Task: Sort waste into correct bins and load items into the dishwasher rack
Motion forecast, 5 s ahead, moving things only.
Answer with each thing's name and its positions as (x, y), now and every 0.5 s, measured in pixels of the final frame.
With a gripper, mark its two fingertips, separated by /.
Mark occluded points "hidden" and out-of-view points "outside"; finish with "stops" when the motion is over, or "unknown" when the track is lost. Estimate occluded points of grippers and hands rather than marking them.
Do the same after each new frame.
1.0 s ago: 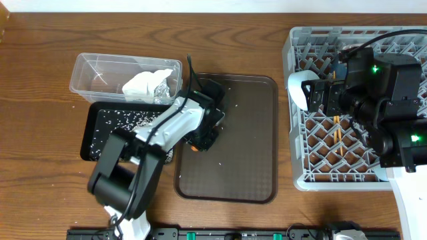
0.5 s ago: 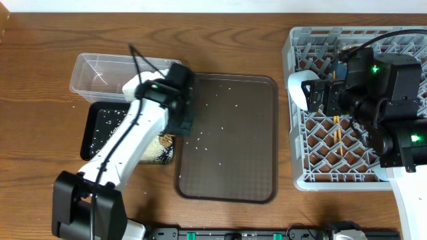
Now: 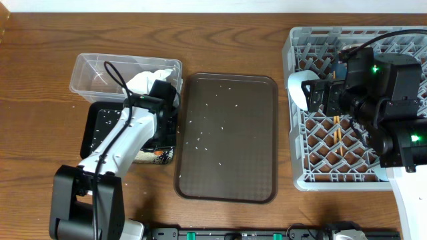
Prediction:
orange carrot: (158, 134) (148, 141) stops
robot's left gripper: (156, 147)/(163, 147) (139, 137)/(157, 134) (115, 98)/(151, 92) (102, 86)/(144, 80) stops
robot's right gripper: (304, 84)/(343, 79) (304, 84)/(343, 79) (304, 84)/(343, 79) (304, 84)/(343, 79) (305, 94)/(343, 90) (305, 125)/(344, 118) (303, 139)/(340, 131) (300, 140)/(336, 134) stops

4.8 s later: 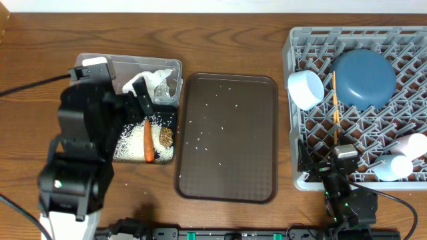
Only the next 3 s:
robot's left gripper: (101, 83)/(143, 77) (111, 118)/(147, 113) (119, 136)/(153, 133) stops

